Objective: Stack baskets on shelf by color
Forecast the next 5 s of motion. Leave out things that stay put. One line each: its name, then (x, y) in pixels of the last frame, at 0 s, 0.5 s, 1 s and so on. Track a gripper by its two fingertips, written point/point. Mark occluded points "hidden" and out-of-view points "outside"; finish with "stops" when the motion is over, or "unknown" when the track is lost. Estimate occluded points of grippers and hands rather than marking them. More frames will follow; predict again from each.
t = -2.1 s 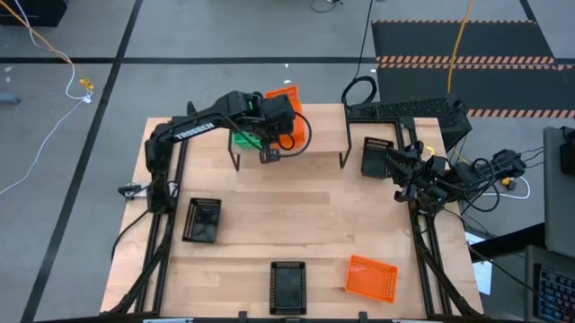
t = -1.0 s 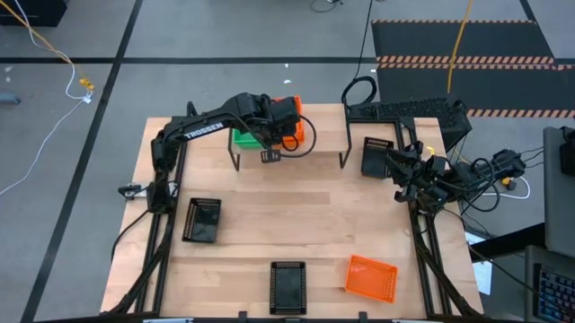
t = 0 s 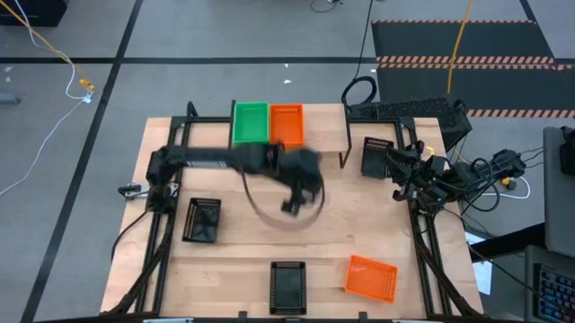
orange plastic basket: (371, 278) (371, 278) (371, 278) (371, 276) (367, 240) (311, 151) (291, 115) (287, 117) stops
robot's left gripper: (322, 182)/(316, 197) (348, 243)/(341, 248) (357, 266)/(349, 269) (355, 265)/(348, 267) (347, 250)/(347, 251) (302, 174)/(302, 174) (287, 128)/(287, 129) (286, 131)/(286, 133) (285, 133)/(285, 138) (287, 145)/(287, 150) (280, 149)/(280, 154)

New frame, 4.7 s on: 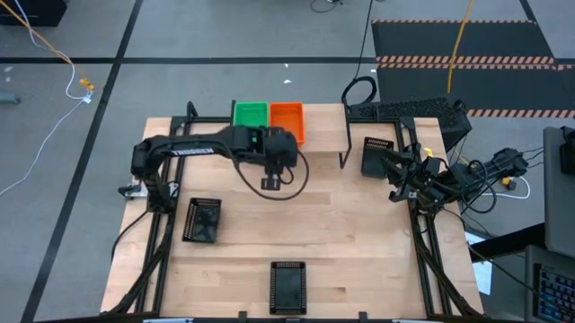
black plastic basket: (287, 288) (287, 288) (287, 288) (287, 288) (286, 287) (284, 282) (281, 273) (279, 264) (279, 255) (282, 245) (295, 226)
robot's left gripper: (285, 157)/(284, 163) (284, 143)/(284, 148) (283, 163)/(282, 169) (278, 255)/(274, 259) (273, 267)/(269, 270) (276, 264)/(271, 266) (294, 221)/(292, 226) (258, 247)/(255, 252) (256, 264)/(252, 273) (262, 268)/(258, 278) (272, 243)/(272, 244)

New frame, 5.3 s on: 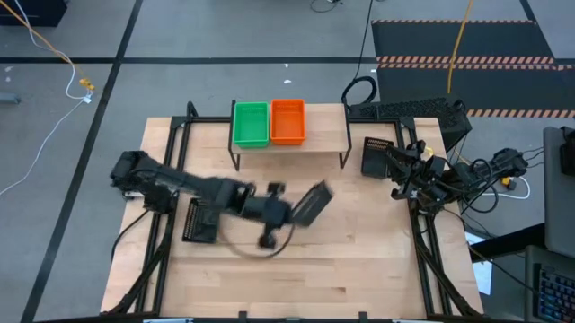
black plastic basket: (311, 205) (340, 118) (328, 111) (326, 113) (326, 118) (328, 124) (329, 126) (328, 126) (327, 123) stops
robot's left gripper: (291, 219)/(291, 220) (325, 141)/(325, 141) (318, 130)/(318, 131) (316, 135)/(316, 137) (315, 133)/(316, 138) (315, 132)/(319, 144) (328, 137)/(329, 151) (333, 135)/(333, 147) (324, 127)/(324, 139) (306, 133)/(305, 147) (245, 205)/(246, 219)

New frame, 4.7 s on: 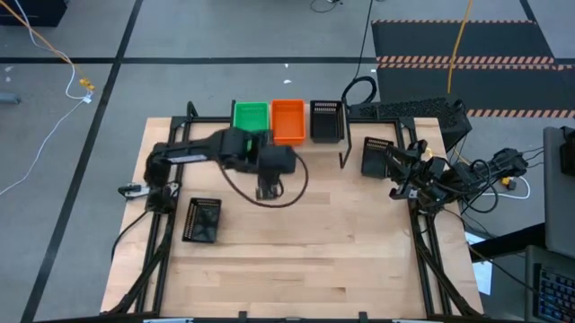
black plastic basket: (202, 220) (202, 220) (202, 220) (206, 223) (241, 214) (295, 196) (314, 149) (333, 101) (330, 100) (331, 117) (331, 118)
robot's left gripper: (277, 159)/(277, 173) (218, 216)/(219, 229) (205, 238)/(204, 251) (204, 241)/(203, 244) (236, 248)/(236, 248) (288, 209)/(288, 210) (325, 154)/(325, 154) (329, 122)/(329, 122) (327, 122)/(328, 123) (325, 119)/(326, 123) (327, 121)/(328, 131)

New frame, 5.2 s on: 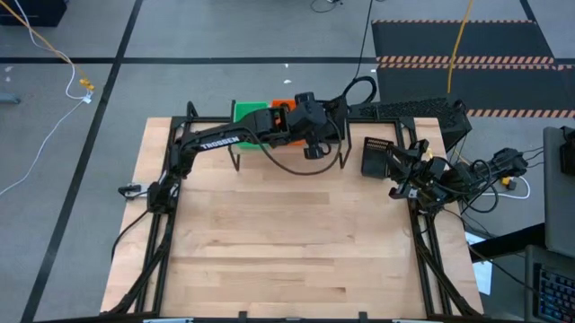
robot's left gripper: (323, 116)/(325, 126) (322, 115)/(324, 125) (322, 122)/(323, 127) (325, 123)/(325, 123) (322, 124)/(322, 124) (324, 127)/(324, 130) (324, 129)/(323, 138) (330, 142)/(329, 151) (328, 138)/(327, 148) (322, 131)/(323, 140) (331, 131)/(332, 140)

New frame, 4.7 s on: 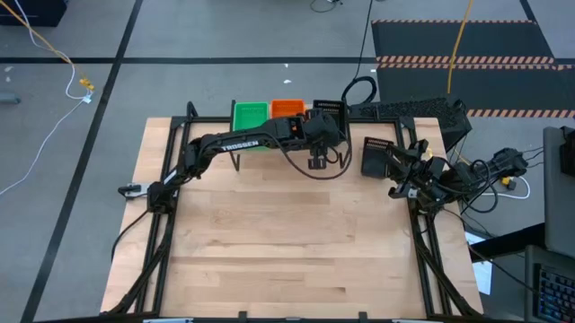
robot's left gripper: (326, 133)/(327, 142) (330, 131)/(331, 140) (319, 114)/(320, 123) (322, 124)/(323, 133) (323, 125)/(324, 134) (330, 127)/(330, 137) (329, 176)/(328, 186) (309, 191)/(310, 200) (287, 192)/(288, 201) (286, 197)/(287, 206) (285, 197)/(286, 206)
robot's right gripper: (385, 152)/(388, 146) (385, 152)/(388, 146) (385, 152)/(388, 145) (385, 152)/(388, 145) (385, 152)/(388, 145) (383, 152)/(387, 145) (369, 163)/(373, 156) (370, 179)/(374, 174) (370, 177)/(375, 172) (363, 171)/(367, 165) (366, 164)/(370, 158)

